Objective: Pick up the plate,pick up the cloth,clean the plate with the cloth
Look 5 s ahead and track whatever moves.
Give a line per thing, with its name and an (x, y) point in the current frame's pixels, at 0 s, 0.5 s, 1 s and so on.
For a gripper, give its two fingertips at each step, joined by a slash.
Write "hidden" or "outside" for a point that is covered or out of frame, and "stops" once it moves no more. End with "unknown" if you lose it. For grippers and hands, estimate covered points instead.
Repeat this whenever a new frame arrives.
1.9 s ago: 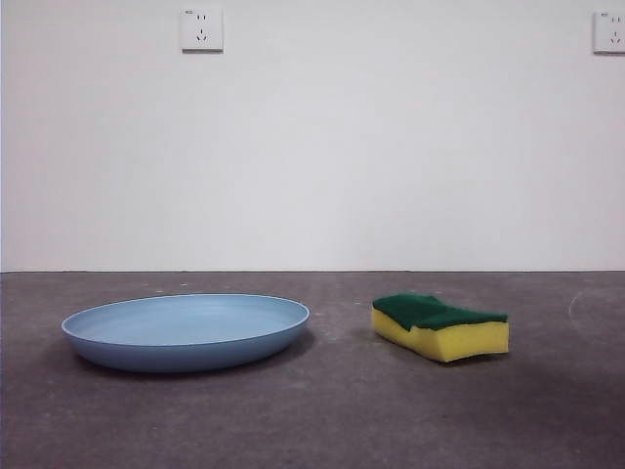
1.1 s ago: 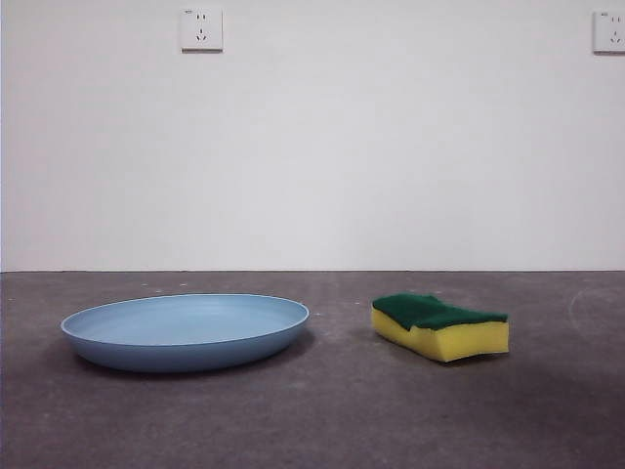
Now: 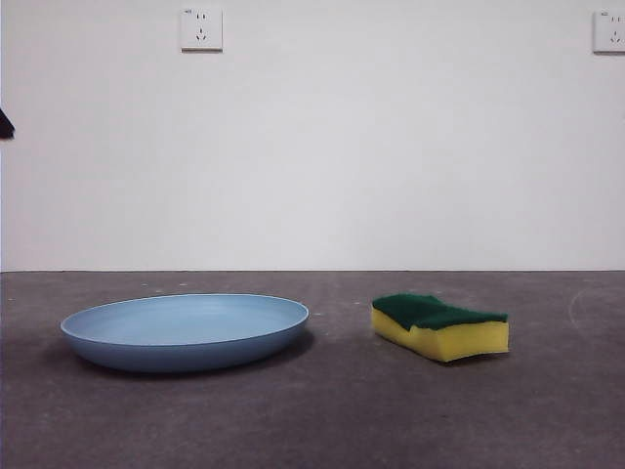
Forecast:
blue plate: (186, 332) (186, 332) (186, 332) (188, 320) (190, 248) (162, 141) (159, 159) (193, 209) (275, 189) (318, 181) (323, 175)
yellow and green sponge: (439, 327) (439, 327) (439, 327) (439, 327) (439, 327) (440, 328) (433, 298) (393, 177) (340, 166) (328, 183) (387, 158)
left gripper: (12, 136)/(0, 149) (57, 169)/(47, 167) (106, 286)/(45, 308) (116, 313)/(81, 320) (108, 230)/(97, 229) (77, 123)/(65, 121) (75, 138)/(64, 136) (111, 178)/(99, 176) (183, 161)/(170, 158) (221, 153)/(208, 150) (224, 150)/(211, 148)
right gripper: outside (582, 95)/(623, 142) (588, 101)/(623, 148) (576, 99)/(620, 146) (504, 117)/(570, 158) (412, 266)/(463, 268) (414, 312)/(446, 295) (386, 190)/(405, 176) (330, 180)/(349, 165) (319, 202)/(338, 184) (377, 179)/(391, 161)

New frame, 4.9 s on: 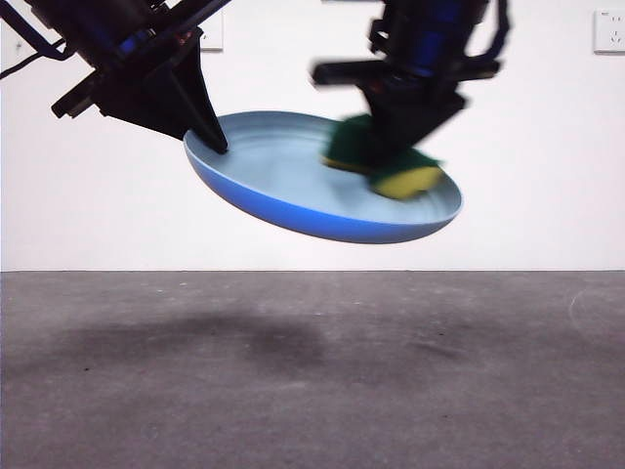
blue plate: (322, 177) (328, 168) (294, 183) (225, 264) (198, 323) (198, 334) stops
yellow and green sponge: (382, 158) (409, 155) (402, 178) (422, 111) (460, 24) (447, 135) (424, 307) (439, 327) stops
left gripper: (223, 151)/(210, 149) (228, 146)/(215, 144) (202, 156)/(190, 154) (146, 229)/(135, 226) (131, 298)/(96, 292) (158, 195)/(100, 205) (179, 70)/(106, 97) (185, 62)/(112, 91) (147, 73)/(137, 79) (106, 86)/(101, 91) (76, 95)/(71, 101)
right gripper: (372, 179)/(386, 161) (397, 179)/(410, 161) (393, 198)/(412, 181) (415, 126)/(434, 110) (448, 33)/(466, 22) (435, 143)/(453, 132) (409, 317)/(438, 302) (381, 279)/(468, 283) (438, 128)/(454, 129) (470, 95)/(476, 99) (491, 78)/(495, 86)

